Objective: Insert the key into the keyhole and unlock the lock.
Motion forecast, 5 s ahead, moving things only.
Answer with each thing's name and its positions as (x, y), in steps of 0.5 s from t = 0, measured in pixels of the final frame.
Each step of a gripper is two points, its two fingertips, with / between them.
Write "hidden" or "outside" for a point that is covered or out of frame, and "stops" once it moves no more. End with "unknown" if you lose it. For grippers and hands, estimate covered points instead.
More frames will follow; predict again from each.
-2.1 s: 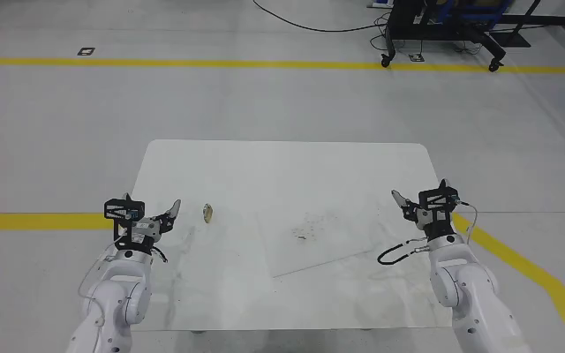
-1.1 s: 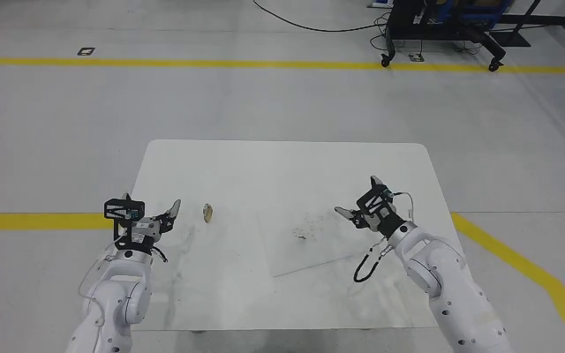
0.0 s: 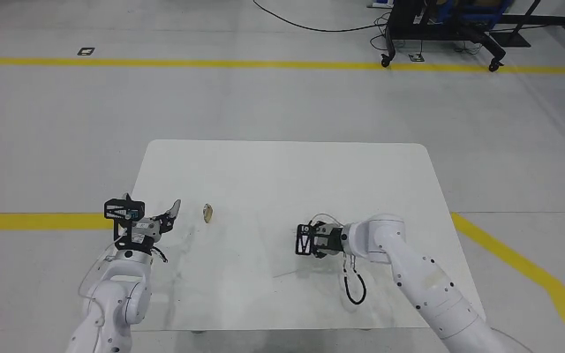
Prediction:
small silver key: hidden hidden (298, 239) (295, 236) (298, 232) (301, 226) (303, 217) (302, 211) (300, 201) (294, 192) (285, 187)
robot's left gripper: (127, 197)/(183, 203) (127, 197)/(183, 203) (127, 197)/(183, 203) (183, 190)/(236, 221) (232, 188)/(267, 226) (243, 187)/(273, 224) (244, 184)/(273, 221) (242, 178)/(277, 214) (228, 178)/(261, 216) (244, 175)/(259, 215) (256, 181)/(245, 209)
robot's right gripper: (300, 250)/(302, 228) (296, 237)/(296, 237) (296, 237)/(296, 237) (292, 234)/(292, 233) (297, 228)/(298, 228) (297, 224)/(297, 224) (302, 214)/(302, 214) (303, 212)/(303, 212) (304, 193)/(304, 192) (296, 189)/(296, 189) (294, 178)/(294, 178)

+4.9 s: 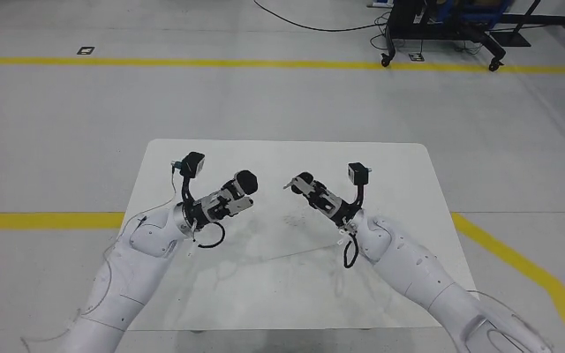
small silver key: (288, 185) (274, 194) (269, 193) (267, 195) (266, 194) (262, 185) (277, 214) (278, 216) (281, 215) (287, 211) (290, 209)
robot's left gripper: (254, 178)/(247, 205) (259, 189)/(254, 216) (266, 197)/(265, 207) (266, 199)/(266, 203) (263, 195)/(263, 195) (258, 187)/(258, 187) (273, 214)/(273, 214) (275, 216)/(275, 216) (272, 205)/(274, 212) (262, 194)/(270, 214) (170, 192)/(214, 209)
robot's right gripper: (294, 179)/(294, 178) (278, 186)/(278, 186) (272, 186)/(272, 186) (269, 190)/(269, 189) (269, 193)/(268, 191) (276, 203)/(273, 189) (287, 216)/(291, 204) (276, 218)/(277, 215) (277, 217)/(277, 217) (291, 210)/(291, 210) (291, 210)/(291, 210)

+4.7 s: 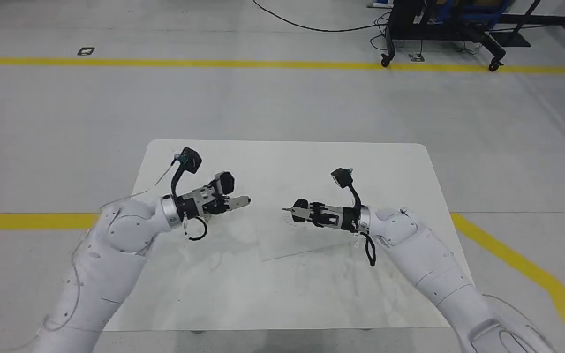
small silver key: (290, 209) (290, 209) (290, 209) (290, 209) (290, 209) (290, 209) (290, 209) (290, 209) (290, 209) (284, 193) (273, 175)
brass padlock: hidden hidden hidden (208, 213) (209, 212) (210, 212) (211, 212) (209, 213) (233, 207) (249, 200) (249, 196)
robot's left gripper: (233, 180)/(249, 202) (169, 204)/(215, 220) (194, 205)/(218, 215) (209, 211)/(210, 212) (207, 211)/(208, 211) (208, 210)/(209, 210) (205, 208)/(216, 212) (208, 212)/(209, 212) (233, 195)/(234, 196) (248, 194)/(248, 194) (248, 190)/(248, 191)
robot's right gripper: (291, 210)/(291, 210) (291, 210)/(291, 210) (291, 210)/(291, 210) (291, 210)/(291, 210) (291, 210)/(291, 210) (291, 210)/(291, 210) (291, 210)/(291, 210) (291, 210)/(291, 210) (291, 210)/(291, 210) (287, 199)/(287, 198) (272, 168)/(272, 168)

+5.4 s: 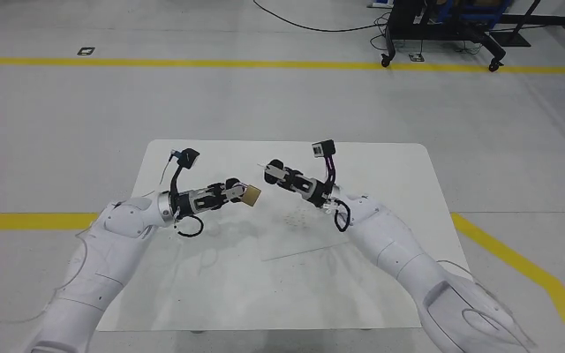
small silver key: (263, 166) (255, 174) (252, 179) (256, 181) (260, 180) (265, 183) (257, 192) (253, 189) (249, 186) stops
brass padlock: (248, 194) (233, 192) (227, 192) (232, 194) (236, 192) (238, 185) (237, 177) stops
robot's left gripper: (244, 189)/(244, 189) (238, 184)/(238, 184) (231, 181)/(231, 181) (237, 185)/(237, 185) (241, 187)/(241, 187) (243, 181)/(243, 180) (240, 170)/(240, 170) stops
robot's right gripper: (265, 168)/(265, 168) (249, 186)/(249, 186) (253, 179)/(253, 179) (257, 182)/(257, 182) (264, 181)/(264, 181) (268, 182)/(268, 182) (257, 195)/(257, 196) (251, 190)/(251, 190) (249, 188)/(249, 188) (251, 183)/(251, 183) (252, 182)/(252, 182)

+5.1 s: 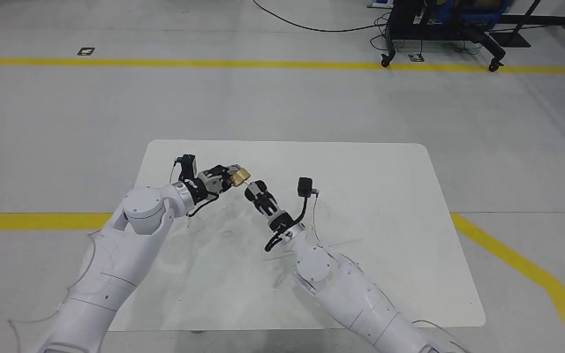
robot's right gripper: (250, 183)/(250, 183) (251, 181)/(251, 181) (251, 180)/(251, 180) (251, 179)/(251, 179) (249, 179)/(249, 179) (247, 174)/(258, 188) (282, 173)/(276, 181) (255, 180)/(255, 180) (252, 177)/(252, 177) (258, 184)/(252, 187) (262, 183)/(242, 213)

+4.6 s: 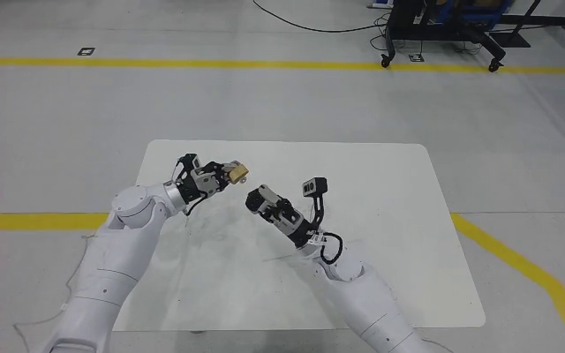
small silver key: (242, 178) (245, 186) (247, 189) (247, 190) (249, 188) (254, 186) (261, 179) (250, 185) (249, 201) (280, 212) (292, 218)
brass padlock: (237, 171) (241, 176) (243, 178) (244, 179) (244, 179) (246, 178) (250, 176) (243, 178) (247, 188) (274, 202) (285, 212)
robot's left gripper: (241, 165)/(241, 165) (245, 169)/(245, 168) (249, 171)/(248, 171) (249, 172)/(248, 172) (248, 173)/(248, 172) (251, 173)/(251, 173) (250, 171)/(250, 171) (245, 167)/(245, 167) (253, 175)/(253, 175) (280, 195)/(280, 195) (273, 208)/(284, 205)
robot's right gripper: (262, 186)/(250, 195) (259, 182)/(239, 212) (247, 185)/(236, 204) (249, 184)/(240, 199) (245, 190)/(245, 190) (254, 183)/(254, 183) (265, 175)/(265, 175) (276, 168)/(259, 186) (356, 173)/(334, 180) (368, 174)/(345, 180) (368, 174)/(345, 180)

